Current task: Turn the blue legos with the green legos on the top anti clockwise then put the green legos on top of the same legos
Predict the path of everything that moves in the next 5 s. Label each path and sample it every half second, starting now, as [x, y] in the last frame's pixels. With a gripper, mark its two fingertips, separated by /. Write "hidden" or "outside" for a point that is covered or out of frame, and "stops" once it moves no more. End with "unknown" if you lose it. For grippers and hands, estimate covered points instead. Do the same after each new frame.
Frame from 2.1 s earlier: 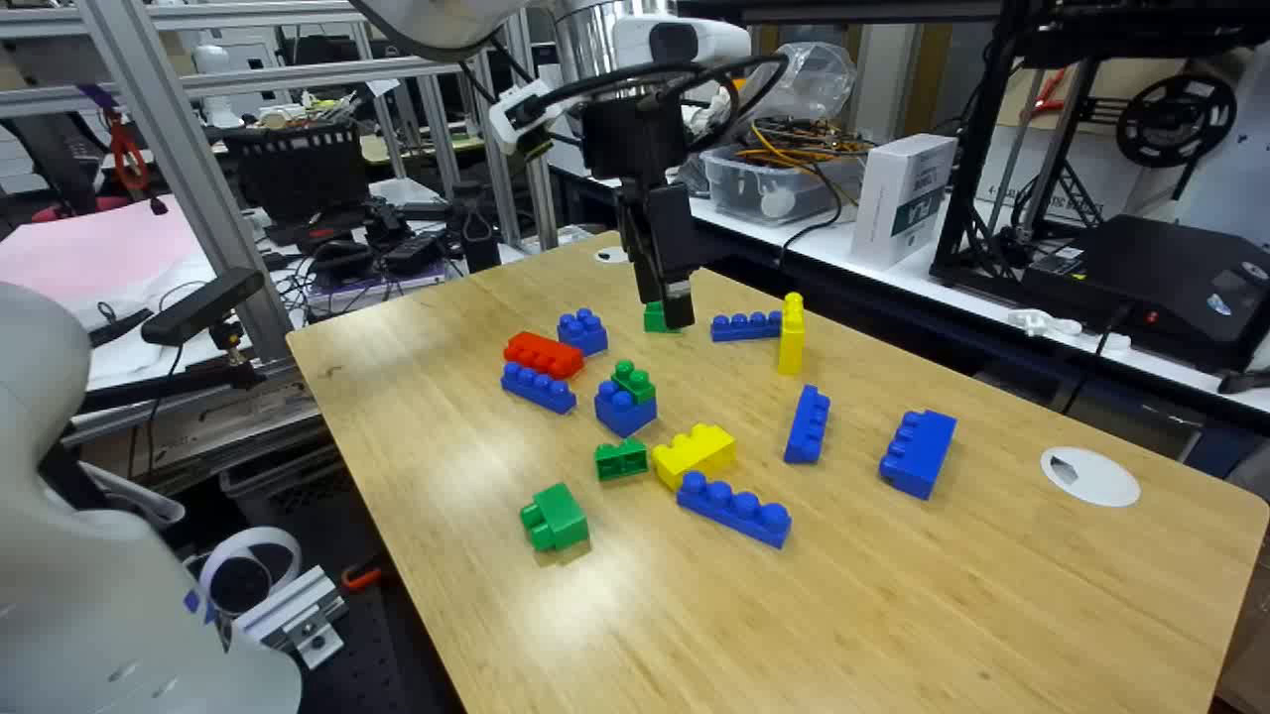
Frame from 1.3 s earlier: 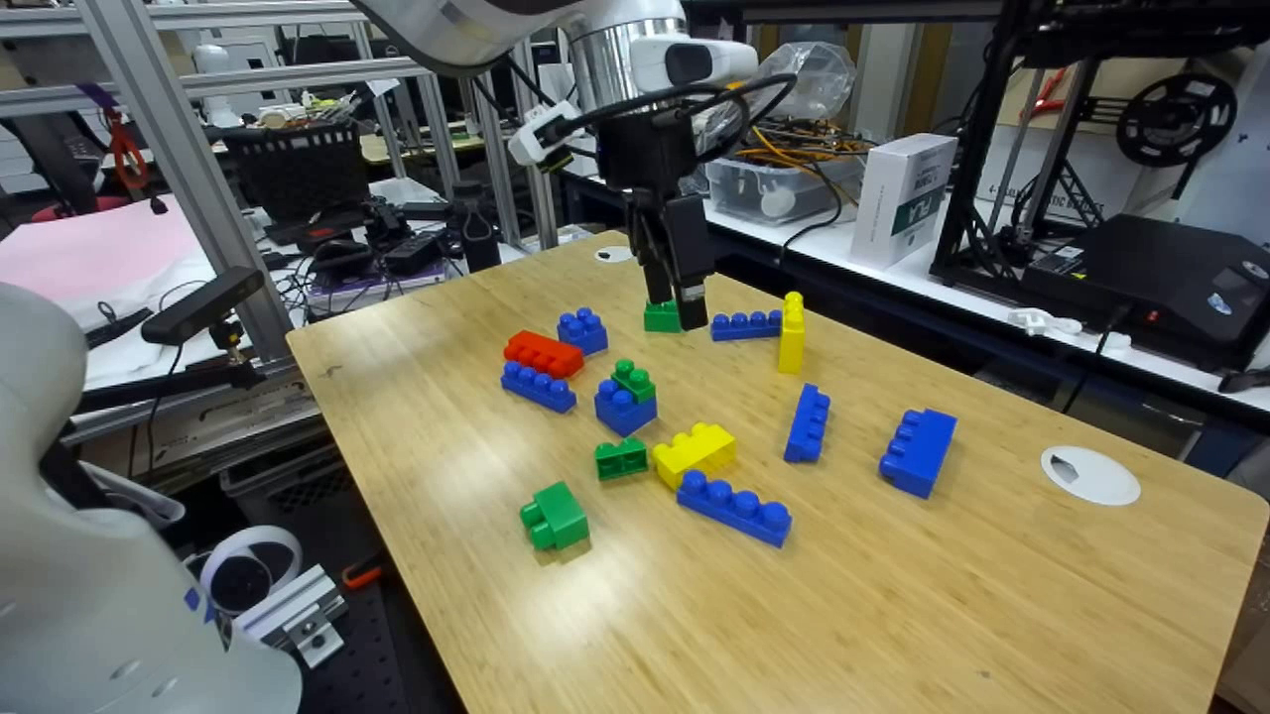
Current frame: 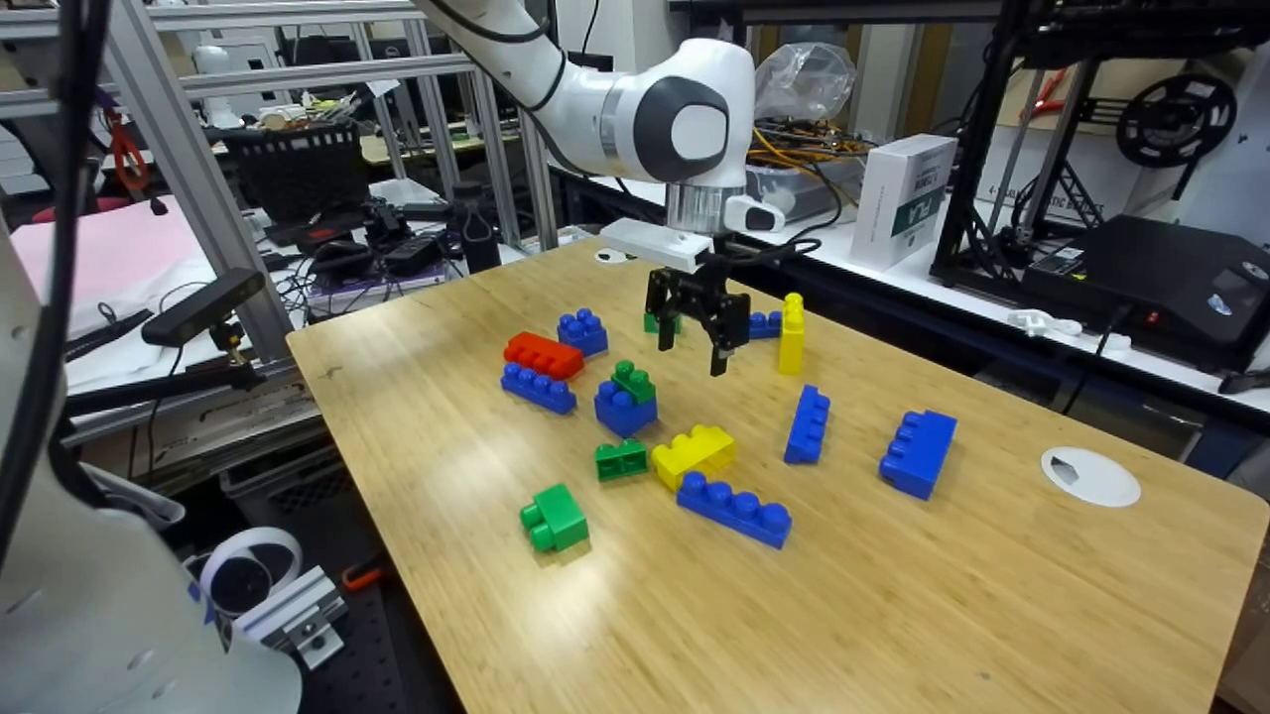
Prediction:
blue block with green top: [625, 399] [625, 399] [625, 399] [625, 399] [626, 399] [633, 401] [652, 388] [653, 362] [651, 373] [655, 391] [655, 392]
gripper: [715, 372]/[666, 349] [691, 368]/[648, 345] [673, 370]/[629, 346] [666, 375]/[622, 349] [661, 405]/[620, 376] [650, 414]/[621, 392] [678, 393]/[641, 380] [671, 357]/[629, 352] [671, 374]/[628, 377] [669, 385]/[630, 394] [673, 380]/[624, 396]

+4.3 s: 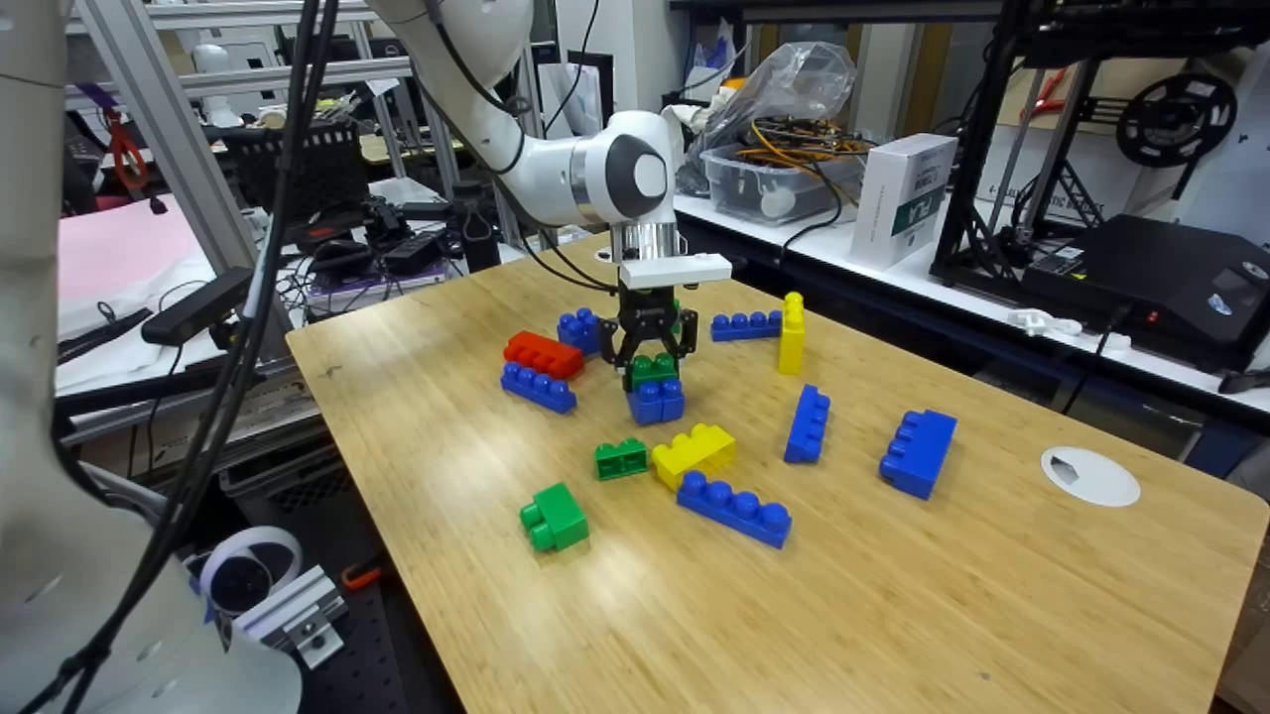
gripper: [670, 383]/[629, 390] [669, 385]/[631, 396] [681, 353]/[628, 371] [710, 283]/[644, 303] [708, 313]/[628, 317] [677, 377]/[598, 372] [665, 411]/[589, 411] [663, 415]/[591, 423] [668, 425]/[600, 436] [668, 433]/[601, 442] [666, 439]/[599, 447]

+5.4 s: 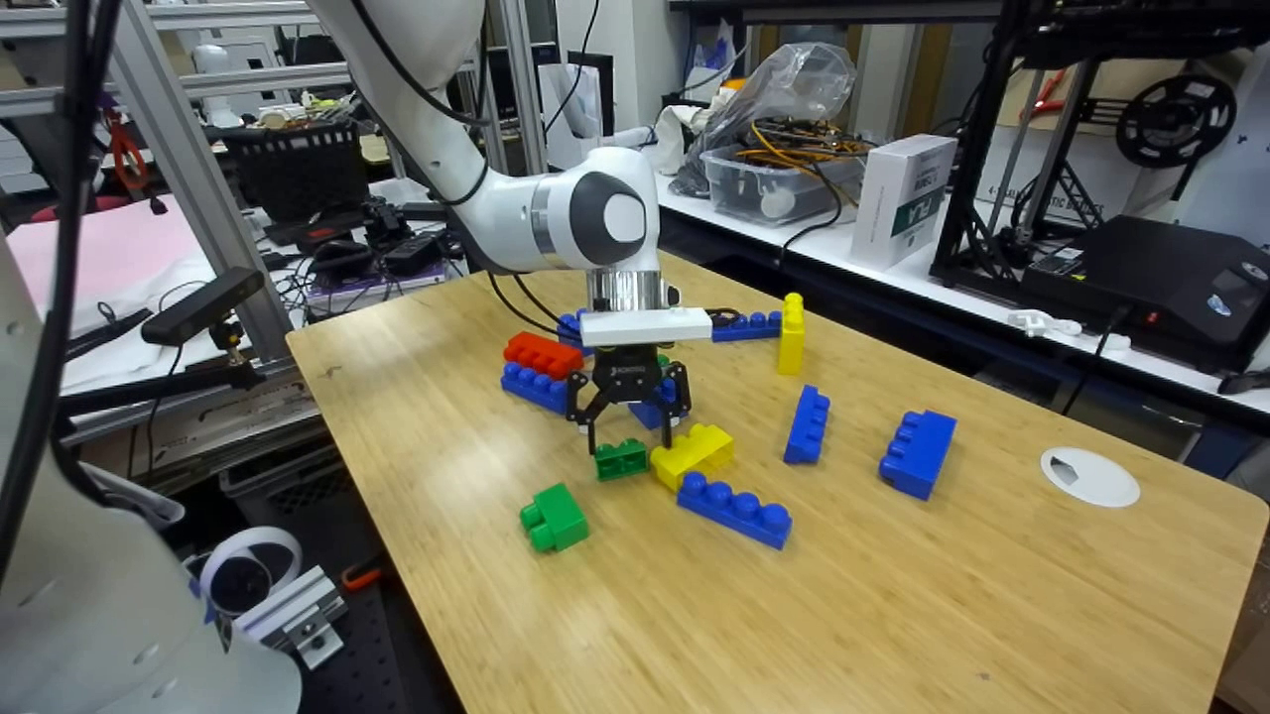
small green block: [621, 460] [621, 460] [620, 460] [611, 463] [602, 465] [594, 462] [638, 377] [669, 304] [690, 301] [698, 325] [695, 346]
gripper: [662, 444]/[595, 451] [652, 445]/[584, 451] [648, 445]/[580, 451] [645, 447]/[576, 451] [629, 459]/[570, 462] [617, 463]/[566, 466] [662, 380]/[609, 388] [697, 301]/[639, 312] [711, 296]/[659, 304] [720, 329]/[674, 334] [711, 347]/[666, 353]

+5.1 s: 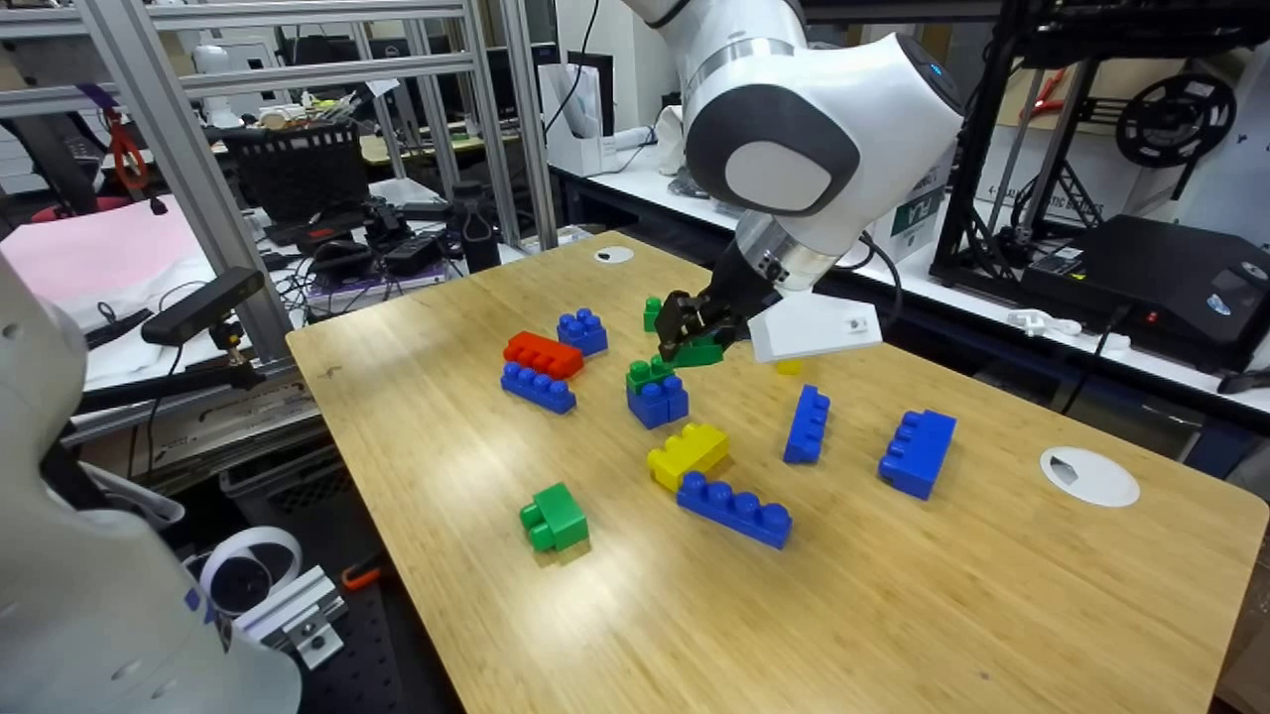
small green block: [695, 349] [691, 347] [675, 338] [664, 334] [657, 339] [650, 348] [646, 356] [653, 361] stops
gripper: [711, 350]/[666, 355] [712, 351]/[666, 355] [702, 343]/[658, 347] [681, 336]/[637, 341] [678, 334]/[633, 341] [669, 347]/[625, 354] [662, 356]/[620, 365] [670, 355]/[629, 367] [675, 356]/[636, 369] [676, 361]/[638, 374] [664, 354]/[626, 369]

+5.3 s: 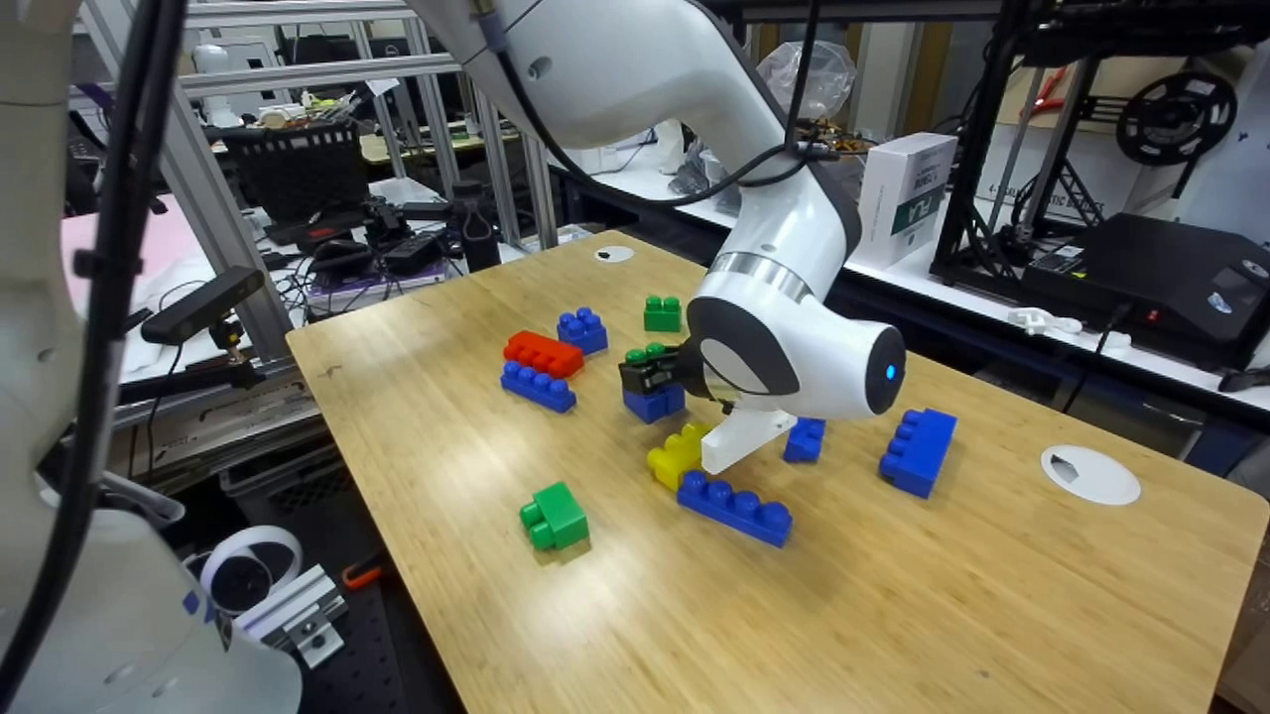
gripper: [661, 358]/[624, 373] [668, 356]/[631, 372] [668, 354]/[631, 371] [670, 359]/[634, 375] [675, 357]/[639, 373] [671, 367]/[636, 382] [671, 368]/[635, 383] [672, 368]/[635, 384] [683, 366]/[635, 388] [699, 312]/[649, 336] [730, 235]/[669, 252]

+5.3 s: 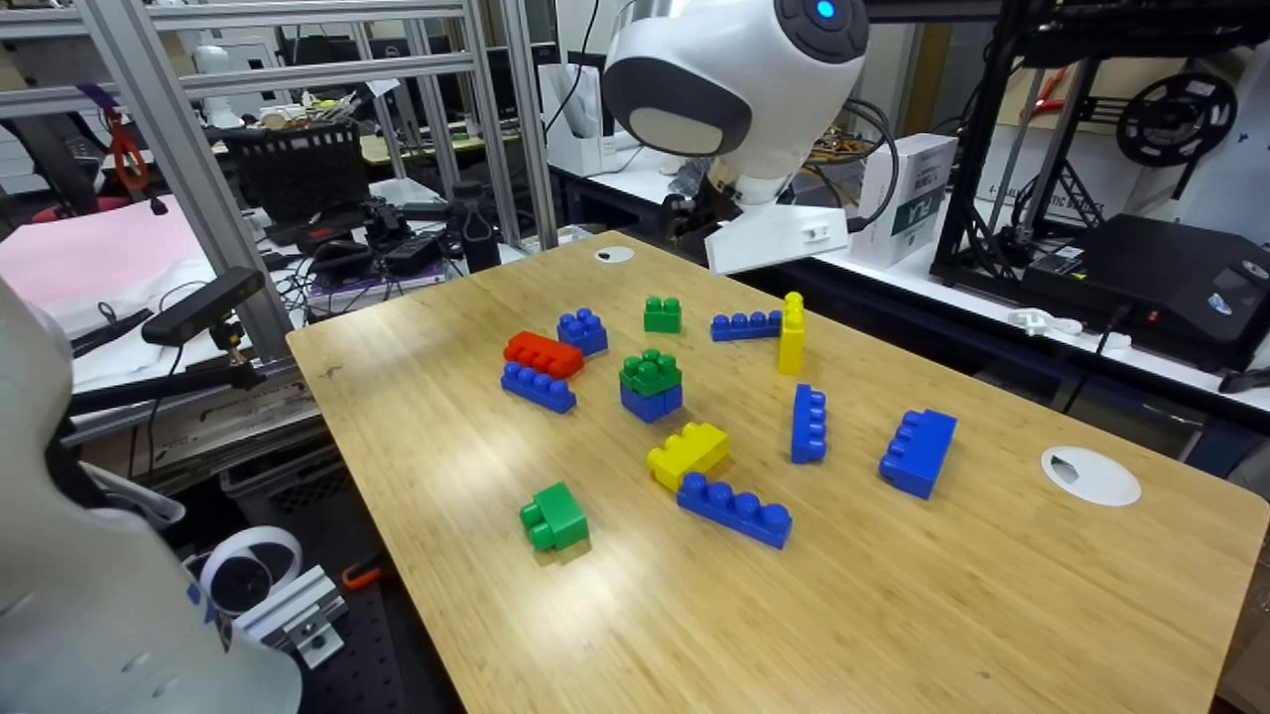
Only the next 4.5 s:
gripper: [743, 230]/[679, 243] [741, 249]/[675, 255] [726, 247]/[660, 247] [743, 303]/[677, 297] [708, 297]/[644, 286] [684, 285]/[639, 277] [665, 316]/[656, 314] [655, 331]/[655, 331] [646, 343]/[646, 343] [644, 358]/[643, 358]

